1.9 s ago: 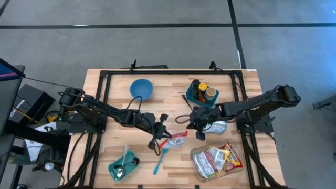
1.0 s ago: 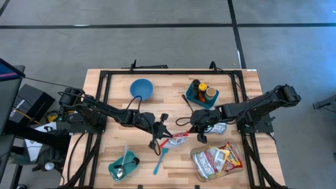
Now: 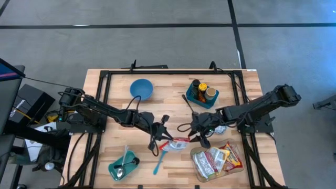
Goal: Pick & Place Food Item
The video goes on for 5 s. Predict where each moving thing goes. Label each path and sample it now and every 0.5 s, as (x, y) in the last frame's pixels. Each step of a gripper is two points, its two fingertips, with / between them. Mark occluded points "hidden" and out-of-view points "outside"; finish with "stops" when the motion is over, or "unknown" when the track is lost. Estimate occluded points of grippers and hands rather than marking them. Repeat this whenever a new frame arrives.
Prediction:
red and white snack packet: (175, 144) (176, 144) (176, 144) (176, 144) (176, 144) (176, 144) (176, 142) (177, 139) (178, 137) (180, 136) (183, 134)
robot's left gripper: (174, 140)/(174, 140) (174, 140)/(174, 140) (174, 139)/(174, 139) (175, 139)/(175, 139) (175, 139)/(175, 139) (175, 139)/(175, 139) (175, 139)/(174, 140) (177, 129)/(175, 134) (174, 130)/(173, 135) (173, 128)/(172, 133) (169, 125)/(168, 130)

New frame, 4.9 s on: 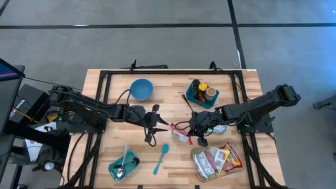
red and white snack packet: (181, 134) (191, 133) (206, 136) (217, 146) (218, 157) (215, 160) (212, 161) (208, 162) (206, 162) stops
robot's right gripper: (187, 136)/(187, 136) (193, 136)/(193, 136) (213, 136)/(213, 136) (225, 145)/(225, 145) (225, 157)/(225, 157) (223, 165)/(223, 165) (217, 164)/(217, 164) (215, 165)/(215, 165) (211, 166)/(211, 166) (216, 155)/(216, 155) (219, 160)/(219, 160)

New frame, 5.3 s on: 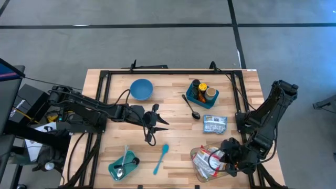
robot's left gripper: (169, 125)/(168, 129) (169, 125)/(168, 129) (169, 125)/(168, 129) (169, 125)/(168, 129) (169, 125)/(168, 129) (169, 125)/(168, 129) (169, 125)/(168, 129) (169, 125)/(168, 129) (168, 125)/(167, 130) (161, 128)/(161, 131) (161, 126)/(161, 130)
robot's right gripper: (220, 161)/(220, 161) (221, 166)/(221, 164) (220, 169)/(220, 167) (220, 172)/(220, 170) (223, 174)/(223, 172) (225, 167)/(226, 165) (218, 162)/(219, 159) (207, 147)/(207, 145) (197, 126)/(198, 124) (196, 116)/(197, 114) (194, 108)/(196, 106)

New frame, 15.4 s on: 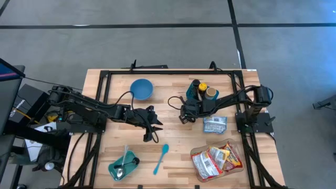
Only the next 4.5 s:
black spoon: (188, 109) (188, 109) (188, 109) (188, 109) (186, 109) (183, 107) (181, 107) (179, 110) (175, 111) (175, 110)
robot's left gripper: (163, 125)/(163, 129) (163, 125)/(163, 129) (163, 125)/(163, 129) (163, 125)/(163, 129) (163, 121)/(163, 125) (162, 117)/(163, 120) (158, 115)/(160, 118) (158, 115)/(159, 118) (160, 110)/(161, 113) (158, 105)/(159, 107)
robot's right gripper: (188, 113)/(189, 112) (187, 112)/(189, 111) (188, 111)/(189, 111) (189, 111)/(189, 111) (187, 111)/(187, 111) (185, 110)/(185, 110) (185, 110)/(185, 110) (182, 113)/(183, 112) (179, 112)/(179, 112) (176, 113)/(176, 113)

